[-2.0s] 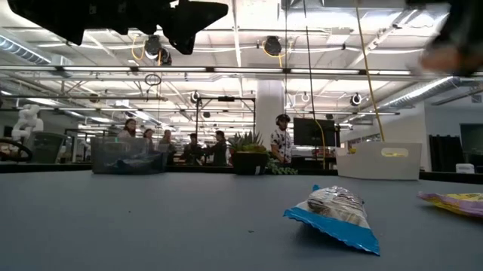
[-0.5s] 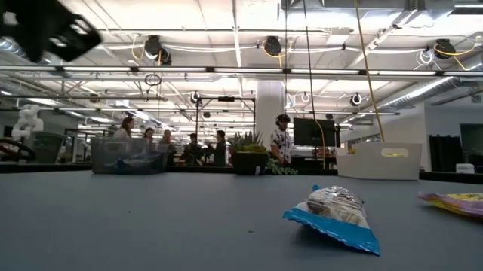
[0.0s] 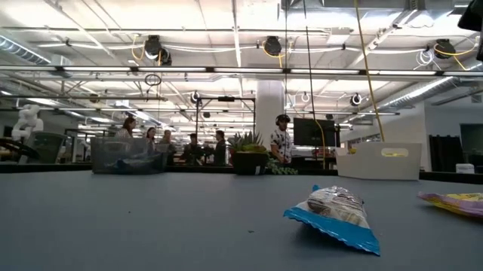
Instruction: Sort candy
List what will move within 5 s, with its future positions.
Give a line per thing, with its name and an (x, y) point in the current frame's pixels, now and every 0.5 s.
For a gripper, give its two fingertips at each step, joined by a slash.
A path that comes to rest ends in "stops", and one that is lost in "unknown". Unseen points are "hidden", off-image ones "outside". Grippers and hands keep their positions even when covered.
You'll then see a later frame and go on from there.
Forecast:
yellow and purple candy packet: hidden hidden hidden hidden hidden (260, 31) (276, 24) (302, 31) (360, 93) (365, 123) hidden
robot's left gripper: outside outside outside (164, 99)/(163, 98) (256, 22)/(257, 22) (261, 8)/(261, 7) (261, 5)/outside (243, 41)/(248, 27) (221, 65)/(223, 53) stops
robot's right gripper: outside (464, 47)/(463, 48) (457, 45)/(456, 46) (395, 38)/(393, 39) (297, 31)/(304, 39) (262, 17)/(275, 26) (265, 20)/(266, 21) (302, 25)/(303, 25) (365, 92)/(365, 91) (364, 125)/(365, 125) (364, 143)/(368, 140)

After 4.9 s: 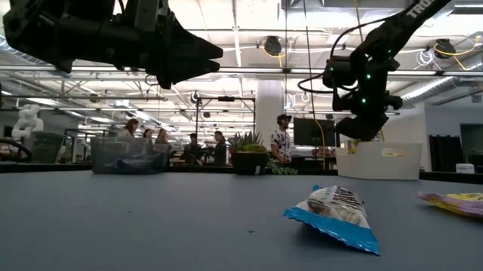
blue and silver candy packet: (334, 218) (334, 218) (334, 218) (334, 218) (316, 193) (271, 131) (246, 80) (241, 53) (237, 52) (206, 77) (151, 121)
robot's left gripper: (220, 66)/(222, 53) (218, 67)/(219, 56) (207, 73)/(206, 72) (193, 84)/(192, 84) (193, 85)/(192, 84) (192, 91)/(191, 90) (197, 83)/(194, 71) (234, 57)/(231, 31) (235, 47)/(235, 44) (205, 65)/(205, 64) (143, 116)/(144, 116)
robot's right gripper: (366, 144)/(368, 143) (350, 117)/(355, 114) (334, 89)/(332, 91) (340, 110)/(310, 130) (344, 195)/(312, 200) (310, 171)/(309, 171) (262, 66)/(262, 66) (252, 49)/(253, 49) (251, 47)/(253, 47) (269, 31)/(274, 31) (280, 38)/(283, 39)

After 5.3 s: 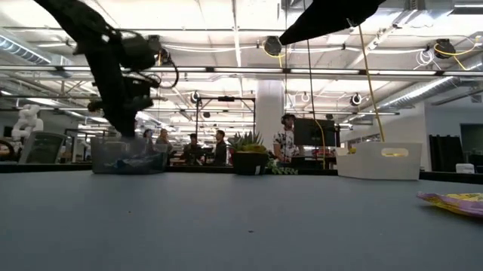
yellow and purple candy packet: (460, 204) (460, 204) (458, 203) (450, 196) (442, 189) (409, 169) (359, 139) (309, 108) (345, 118) (358, 139) hidden
robot's left gripper: (132, 136)/(133, 136) (123, 144)/(129, 146) (159, 107)/(165, 104) (180, 63)/(179, 52) (178, 60)/(177, 50) (180, 68)/(176, 58) (179, 68)/(175, 59) (179, 70)/(175, 60) (179, 70)/(175, 62) stops
robot's right gripper: (282, 42)/(284, 42) (285, 47)/(287, 47) (351, 84)/(347, 89) outside outside (379, 163)/(378, 163) (310, 138)/(310, 137) (313, 117)/(313, 117) (347, 124)/(347, 124) (368, 151)/(368, 150) (356, 135)/(363, 135)

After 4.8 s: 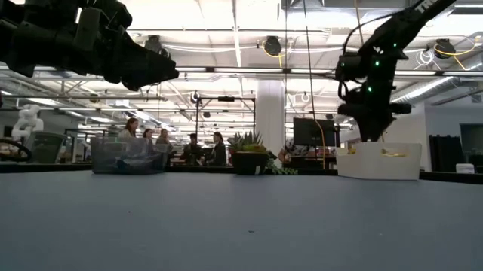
robot's left gripper: (179, 73)/(175, 65) (179, 74)/(175, 65) (179, 74)/(175, 65) (178, 75)/(175, 67) (180, 73)/(175, 65) (99, 39)/(94, 36) outside outside outside outside outside
robot's right gripper: (365, 145)/(373, 144) (362, 151)/(363, 151) (355, 141)/(356, 141) (358, 153)/(358, 153) (366, 138)/(366, 138) (336, 109)/(336, 109) (328, 97)/(328, 97) (328, 96)/(328, 96) (328, 96)/(328, 96) (328, 96)/(328, 96) (322, 84)/(322, 84)

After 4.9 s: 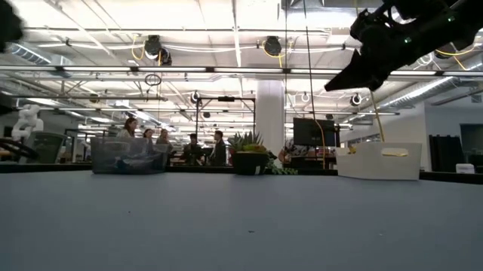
green candy in clear wrapper: hidden hidden (245, 75) (238, 54) (246, 47) (273, 42) (367, 47) (462, 53) hidden hidden hidden
robot's left gripper: outside (96, 195)/(96, 195) (237, 95)/(237, 95) (243, 76)/(243, 76) (245, 71)/(245, 71) (254, 65)/(254, 65) (248, 67)/(249, 56) (222, 44)/(222, 34) (217, 57)/(217, 48) (217, 56)/(217, 48) (192, 36)/(190, 28)
robot's right gripper: (326, 89)/(326, 89) (301, 85)/(301, 86) (271, 68)/(274, 72) (246, 48)/(252, 51) (251, 36)/(258, 38) (249, 26)/(253, 27) outside (434, 39)/(434, 40) outside outside outside

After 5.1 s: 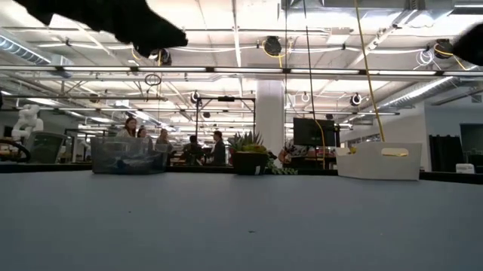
robot's left gripper: (188, 40)/(186, 33) (170, 32)/(170, 32) (142, 28)/(141, 28) (124, 31)/(124, 31) (123, 40)/(122, 39) (131, 69)/(131, 68) (134, 79)/(134, 78) stops
robot's right gripper: outside (361, 43)/(361, 43) (341, 60)/(341, 60) (377, 64)/(377, 64) (378, 75)/(378, 75) (368, 83)/(368, 83) stops

